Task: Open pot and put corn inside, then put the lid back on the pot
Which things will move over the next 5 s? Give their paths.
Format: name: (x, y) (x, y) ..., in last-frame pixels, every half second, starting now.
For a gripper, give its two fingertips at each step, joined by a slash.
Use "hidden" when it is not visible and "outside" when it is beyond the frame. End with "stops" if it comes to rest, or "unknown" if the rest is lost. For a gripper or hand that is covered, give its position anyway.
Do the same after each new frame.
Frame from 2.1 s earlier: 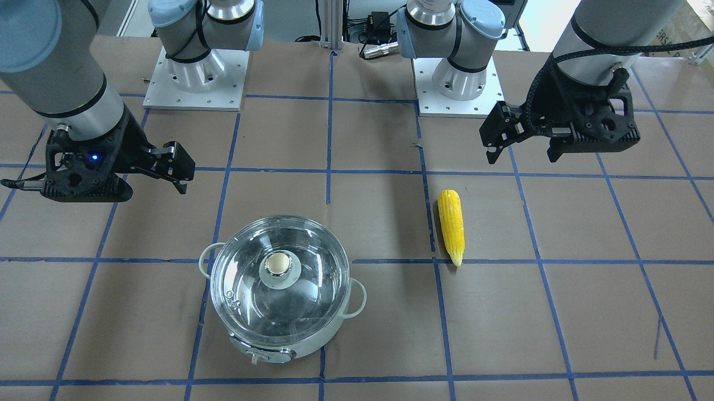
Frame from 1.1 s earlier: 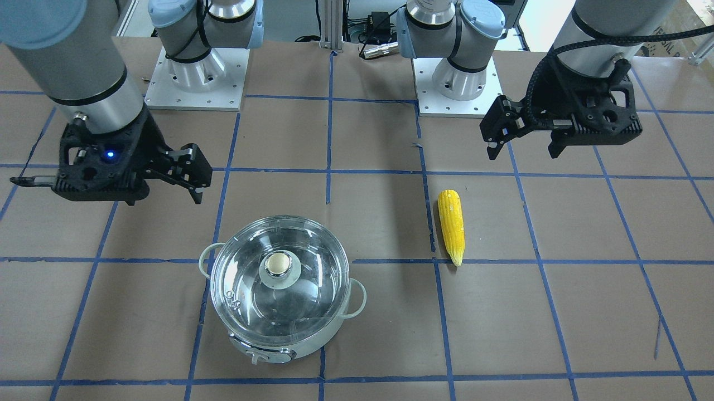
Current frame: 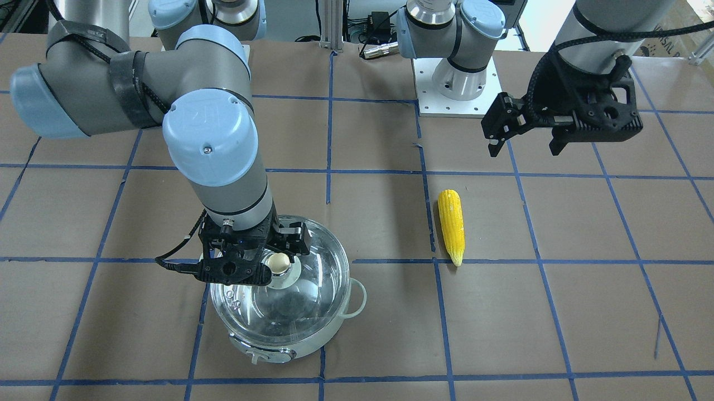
glass pot lid: (279, 275) (279, 275) (279, 275) (279, 275) (276, 273) (257, 261) (197, 235) (142, 203) (150, 188) (156, 183) (160, 181)
robot's left gripper: (551, 150)/(495, 152) (557, 149)/(503, 152) (537, 145)/(482, 145) (539, 142)/(484, 142) (538, 149)/(483, 149) (533, 158)/(480, 158) (503, 186)/(457, 186) (479, 209)/(440, 209) (468, 218)/(433, 217) (467, 217)/(439, 217) (461, 220)/(448, 220)
robot's right gripper: (290, 258)/(237, 255) (301, 262)/(250, 259) (303, 271)/(253, 268) (299, 272)/(258, 270) (290, 269)/(263, 267) (272, 250)/(242, 248) (191, 221)/(157, 219) (147, 189)/(114, 188) (159, 175)/(128, 173) (166, 169)/(135, 168) (169, 168)/(138, 167)

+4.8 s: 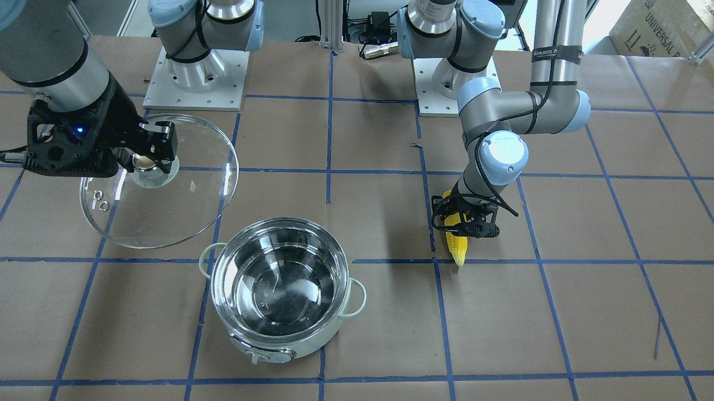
glass pot lid: (160, 180) (161, 181) (161, 182) (160, 183) (153, 184) (146, 184) (139, 185) (165, 192) (192, 199) (230, 230) (269, 261)
yellow corn cob: (454, 227) (454, 233) (428, 239) (356, 244) (310, 271) (303, 280) (296, 289) stops
robot's left gripper: (461, 219)/(446, 218) (460, 224)/(449, 224) (437, 223)/(424, 223) (360, 224)/(346, 225) (307, 252)/(293, 252) (302, 264)/(288, 264) (318, 271)/(280, 272) (358, 261)/(305, 260) (467, 208)/(414, 206) (520, 145)/(465, 142) (522, 131)/(466, 128)
robot's right gripper: (169, 168)/(138, 167) (170, 168)/(139, 167) (169, 170)/(138, 169) (168, 171)/(137, 170) (157, 173)/(126, 172) (145, 174)/(115, 172) (145, 174)/(114, 172) (159, 174)/(128, 173) (237, 204)/(206, 205) (282, 244)/(253, 246) (288, 257)/(260, 259)

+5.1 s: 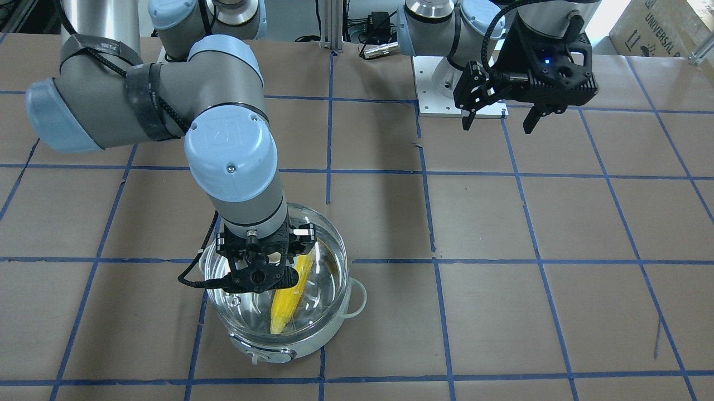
glass pot lid: (274, 266) (275, 268) (276, 270) (277, 271) (278, 273) (278, 276) (279, 281) (278, 281) (278, 280) stops
robot's right gripper: (289, 258)/(261, 261) (290, 262)/(262, 265) (290, 264)/(263, 267) (291, 265)/(263, 268) (291, 266)/(263, 269) (291, 266)/(263, 270) (292, 272)/(264, 276) (292, 274)/(264, 277) (290, 272)/(262, 275) stops

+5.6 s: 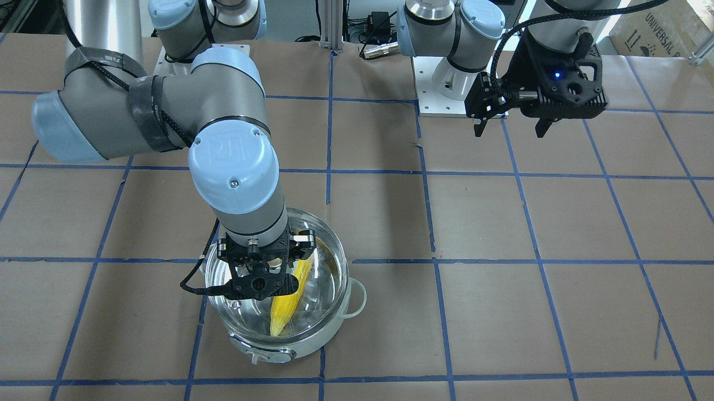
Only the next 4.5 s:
robot's right gripper: (289, 263)/(261, 265) (289, 263)/(262, 266) (290, 264)/(262, 267) (289, 265)/(262, 268) (291, 267)/(259, 270) (287, 267)/(249, 271) (245, 255)/(182, 260) (212, 217)/(150, 220) (203, 198)/(144, 198) (190, 198)/(131, 197)

